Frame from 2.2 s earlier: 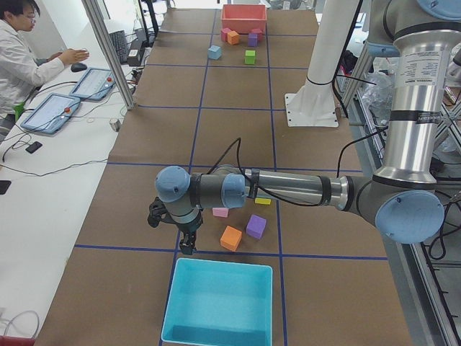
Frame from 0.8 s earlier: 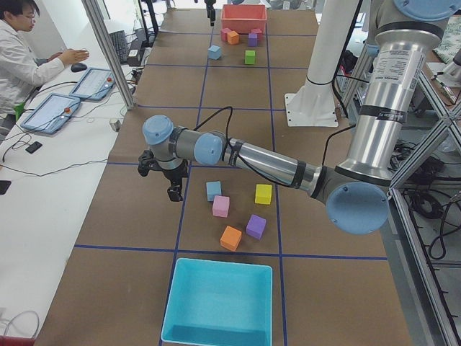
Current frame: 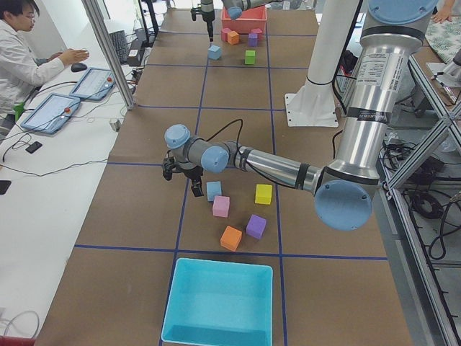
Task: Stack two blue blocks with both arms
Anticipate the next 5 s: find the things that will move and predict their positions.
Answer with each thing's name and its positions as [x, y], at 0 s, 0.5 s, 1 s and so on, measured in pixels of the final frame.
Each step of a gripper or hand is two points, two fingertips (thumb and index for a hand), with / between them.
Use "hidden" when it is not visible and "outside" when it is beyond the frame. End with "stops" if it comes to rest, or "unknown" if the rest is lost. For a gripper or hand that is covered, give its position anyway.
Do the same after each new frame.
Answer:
hand on the left: [66, 52]/[71, 50] [66, 52]/[71, 50] [66, 52]/[71, 50] [66, 52]/[71, 50] outside outside outside outside outside [20, 83]/[25, 86] [27, 81]/[33, 85]
hand on the right: [81, 51]/[89, 52] [81, 51]/[89, 52] [81, 51]/[89, 52] [80, 51]/[88, 52] [79, 52]/[86, 54] [78, 52]/[84, 56] [77, 52]/[83, 56] [73, 50]/[80, 54] [62, 45]/[68, 46] [51, 40]/[57, 39] [37, 32]/[43, 33]
robot's left gripper: [201, 194]/[201, 176] [208, 196]/[205, 178] [211, 194]/[208, 176] [211, 193]/[209, 176] [211, 192]/[209, 175] [210, 191]/[209, 173] [210, 193]/[210, 176] [209, 193]/[210, 175] [209, 193]/[209, 175] [208, 193]/[208, 176] [208, 199]/[209, 182]
robot's right gripper: [211, 40]/[210, 32] [211, 42]/[210, 34] [211, 42]/[210, 33] [211, 43]/[211, 35] [210, 51]/[211, 42] [210, 53]/[210, 45] [210, 53]/[211, 44] [213, 51]/[214, 43] [214, 53]/[215, 45] [212, 56]/[213, 50] [209, 55]/[210, 49]

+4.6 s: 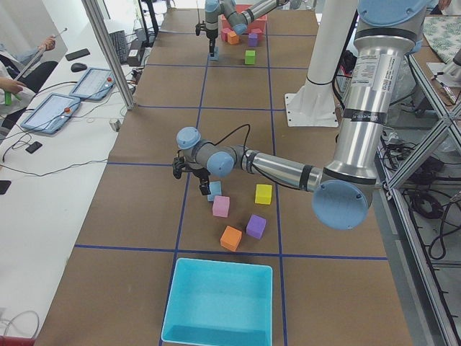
light blue block: [213, 54] [212, 56] [212, 59] [215, 69] [219, 80] [221, 89] [220, 96] [219, 100] [218, 105] stops
light blue block: [214, 191] [214, 191] [214, 191] [214, 190] [214, 190] [213, 185] [212, 167] [210, 143] [208, 118] [211, 105] [216, 93]
hand on the left: [20, 83]/[25, 86] [28, 81]/[34, 85] [35, 77]/[42, 81] [30, 56]/[37, 59] [25, 35]/[32, 36] [21, 27]/[28, 29] [19, 26]/[27, 27] stops
hand on the right: [50, 39]/[55, 38] [35, 31]/[41, 32] [22, 23]/[29, 26] outside outside [68, 53]/[73, 56] [70, 53]/[76, 57] [74, 53]/[81, 57] [78, 54]/[86, 58] stops
robot's left gripper: [208, 194]/[208, 176] [208, 200]/[209, 182] [207, 196]/[207, 179] [208, 196]/[208, 179] [211, 195]/[211, 180] [213, 192]/[212, 180] [208, 170]/[208, 160] [202, 139]/[201, 130] [206, 121]/[205, 113] [211, 104]/[211, 96] [214, 96]/[215, 89]
robot's right gripper: [212, 56]/[213, 50] [208, 55]/[209, 49] [211, 62]/[212, 56] [216, 74]/[216, 68] [217, 84]/[218, 78] [219, 92]/[219, 85] [219, 102]/[219, 95] [218, 106]/[218, 99] [216, 107]/[216, 96] [201, 88]/[202, 78] [195, 78]/[196, 69]

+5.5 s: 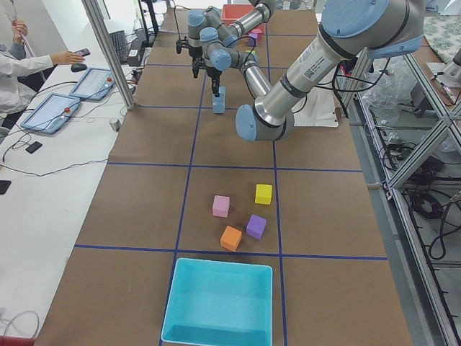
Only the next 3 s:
hand on the right: [76, 53]/[84, 58] [62, 58]/[69, 62] [48, 67]/[53, 71] [35, 92]/[39, 96] outside outside outside
robot's left gripper: [217, 97]/[218, 90] [217, 98]/[218, 91] [216, 99]/[217, 89] [212, 94]/[214, 82] [193, 126]/[199, 111] [180, 192]/[190, 172] [199, 236]/[208, 213]
robot's right gripper: [195, 77]/[196, 68] [196, 78]/[197, 68] [197, 78]/[198, 69] [196, 75]/[197, 66] [195, 39]/[197, 33] [211, 11]/[214, 5] [227, 6]/[229, 0]

